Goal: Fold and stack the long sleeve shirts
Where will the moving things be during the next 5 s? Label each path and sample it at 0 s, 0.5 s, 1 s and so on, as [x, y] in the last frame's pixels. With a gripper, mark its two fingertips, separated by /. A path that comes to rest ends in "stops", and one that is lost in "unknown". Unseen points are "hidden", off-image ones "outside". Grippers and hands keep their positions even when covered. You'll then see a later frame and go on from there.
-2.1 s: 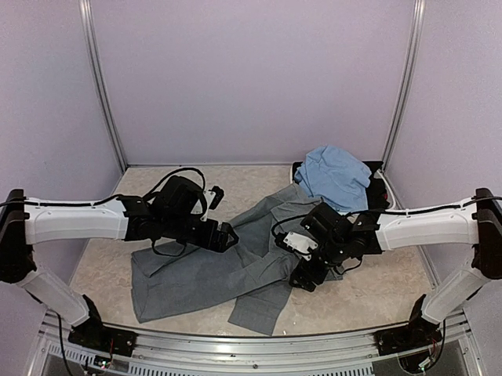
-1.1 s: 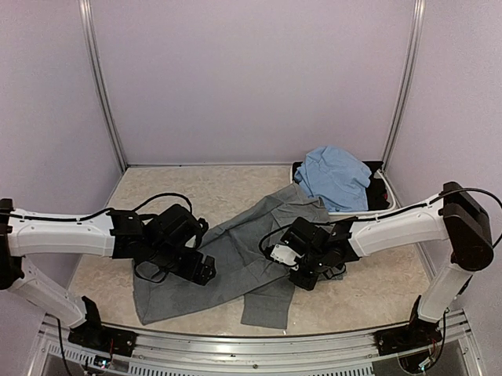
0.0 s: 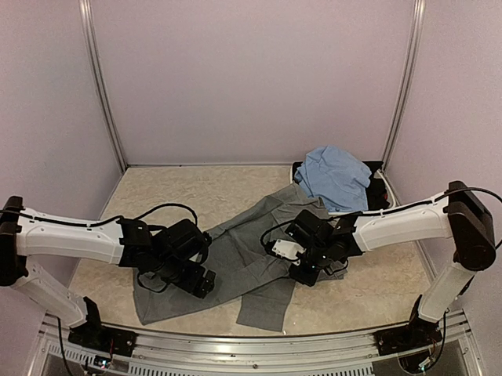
grey long sleeve shirt: [238, 261] [244, 262] [254, 263] [258, 265] [253, 266] [253, 266] [253, 266] [253, 266] [254, 237] [252, 203] [233, 187]
robot's left gripper: [184, 275]/[213, 288] [183, 278]/[212, 293] [204, 302]/[225, 328] [218, 305]/[237, 326] [203, 292]/[220, 302] [200, 304]/[213, 311] [203, 308]/[209, 311] [206, 308]/[206, 308] [192, 233]/[192, 233] [131, 142]/[131, 142] [91, 95]/[91, 95]
robot's right gripper: [292, 277]/[294, 271] [294, 268]/[294, 267] [301, 211]/[301, 211] [305, 215]/[305, 215] [304, 217]/[304, 217] [304, 218]/[304, 218] [303, 219]/[304, 218] [304, 219]/[304, 219] [318, 196]/[318, 195] [332, 141]/[333, 141] [321, 127]/[322, 126]

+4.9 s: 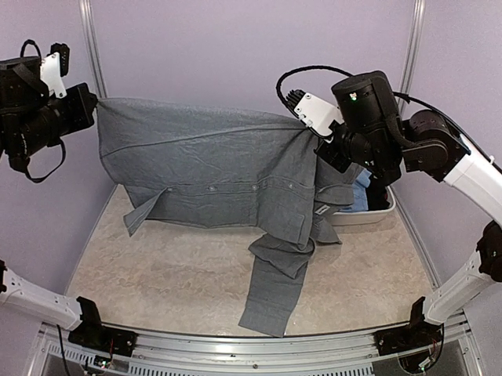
grey long sleeve shirt: [235, 186] [217, 192] [230, 202] [233, 228] [232, 253] [229, 267] [226, 262] [229, 253] [228, 246] [231, 226] [234, 218]
robot's left gripper: [96, 99]/[96, 99] [84, 98]/[84, 98] [102, 123]/[102, 123] [116, 142]/[116, 142] [145, 190]/[145, 190] [148, 201]/[148, 202] [142, 189]/[142, 189] [133, 160]/[133, 160] [123, 154]/[123, 154] [80, 119]/[80, 119] [126, 136]/[126, 136]
robot's right gripper: [323, 129]/[324, 128] [308, 136]/[308, 135] [310, 144]/[310, 144] [294, 180]/[294, 180] [282, 264]/[282, 264] [277, 286]/[279, 262] [287, 279]/[291, 257] [291, 297]/[294, 288] [291, 257]/[291, 257] [315, 207]/[315, 206] [326, 166]/[326, 166]

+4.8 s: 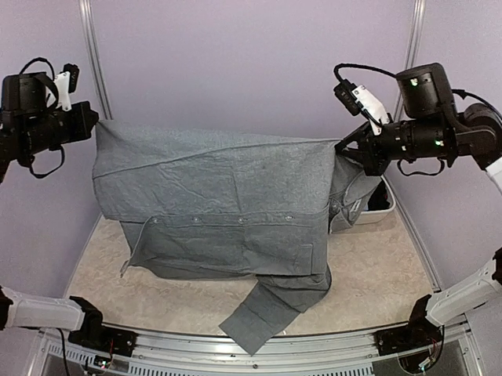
grey long sleeve shirt: [233, 214] [236, 226] [239, 237] [241, 245] [241, 245] [241, 245] [241, 246] [245, 251] [255, 262] stops
robot's left gripper: [99, 117]/[99, 117] [139, 165]/[139, 165] [143, 165]/[143, 165] [144, 181]/[156, 180] [135, 161]/[163, 157] [173, 208]/[202, 215] [175, 257]/[205, 265] [163, 266]/[193, 273] [182, 279]/[210, 291] [185, 273]/[211, 282] [168, 216]/[192, 214]
robot's right gripper: [335, 150]/[335, 149] [302, 182]/[303, 182] [292, 181]/[294, 179] [288, 197]/[305, 177] [301, 271]/[314, 252] [296, 286]/[307, 272] [306, 285]/[306, 285] [330, 269]/[330, 269] [347, 267]/[348, 267] [338, 272]/[343, 269] [307, 190]/[328, 179]

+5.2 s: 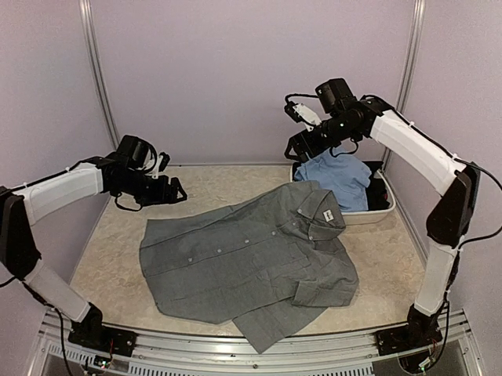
grey long sleeve shirt: [256, 262] [256, 262] [256, 263] [254, 269] [250, 285] [250, 286] [250, 286] [254, 283] [260, 279] [267, 278] [267, 278]
robot's left gripper: [166, 201]/[187, 198] [165, 212]/[187, 210] [159, 218]/[181, 216] [156, 213]/[178, 211] [158, 203]/[183, 205] [161, 210]/[186, 212] [162, 213]/[187, 216] [161, 219]/[186, 223] [176, 235]/[200, 245] [193, 215]/[208, 236] [190, 214]/[199, 227]
robot's right gripper: [287, 155]/[304, 145] [285, 180]/[295, 168] [289, 190]/[291, 187] [286, 189]/[286, 189] [305, 291]/[308, 285] [294, 264]/[313, 247] [304, 266]/[320, 255] [311, 263]/[312, 263] [341, 227]/[341, 227] [342, 233]/[342, 233] [337, 228]/[337, 228]

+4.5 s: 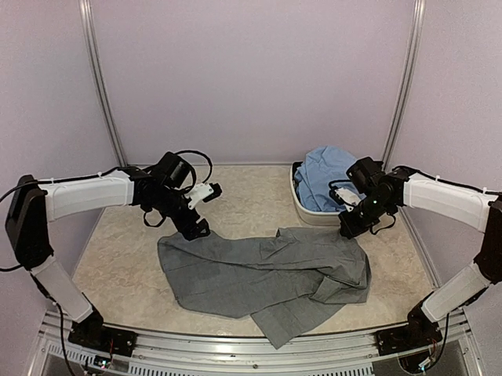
grey long sleeve shirt: [267, 278] [267, 278] [267, 278] [267, 278] [267, 267] [260, 231] [225, 204] [213, 159] [210, 120] [211, 119] [218, 142]
robot's left gripper: [194, 213]/[208, 233] [190, 217]/[199, 229] [196, 224]/[201, 234] [202, 236]/[203, 239] [197, 232]/[197, 232] [182, 134]/[182, 134] [109, 111]/[109, 111] [121, 85]/[122, 85] [73, 39]/[73, 39] [72, 47]/[72, 47] [94, 92]/[94, 92]
robot's right gripper: [342, 233]/[342, 233] [337, 228]/[337, 228] [335, 229]/[335, 229] [334, 231]/[334, 230] [337, 226]/[337, 226] [325, 158]/[326, 157] [327, 131]/[327, 131] [296, 72]/[296, 72] [323, 32]/[323, 32] [349, 41]/[349, 41] [342, 93]/[342, 93]

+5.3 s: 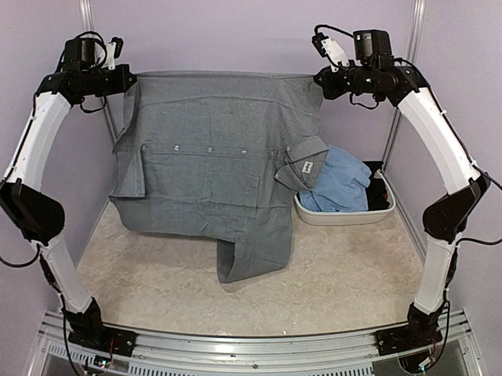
grey long sleeve shirt: [222, 163] [216, 71] [268, 194] [260, 226] [251, 257] [253, 270] [251, 272] [251, 272] [251, 272] [246, 271] [239, 270]
robot's left gripper: [133, 79]/[133, 79] [85, 17]/[85, 17] [166, 179]/[166, 179] [199, 267]/[199, 267] [175, 321]/[176, 322] [174, 334]/[184, 344] [179, 307]/[204, 327] [183, 227]/[210, 223] [177, 245]/[204, 241] [166, 241]/[192, 237] [190, 220]/[215, 218]
robot's right gripper: [319, 78]/[319, 78] [347, 17]/[347, 17] [351, 155]/[351, 155] [350, 203]/[350, 203] [356, 262]/[357, 262] [346, 298]/[358, 295] [335, 274]/[362, 267] [299, 236]/[321, 225] [302, 233]/[308, 228] [322, 228]/[322, 228] [303, 225]/[303, 225]

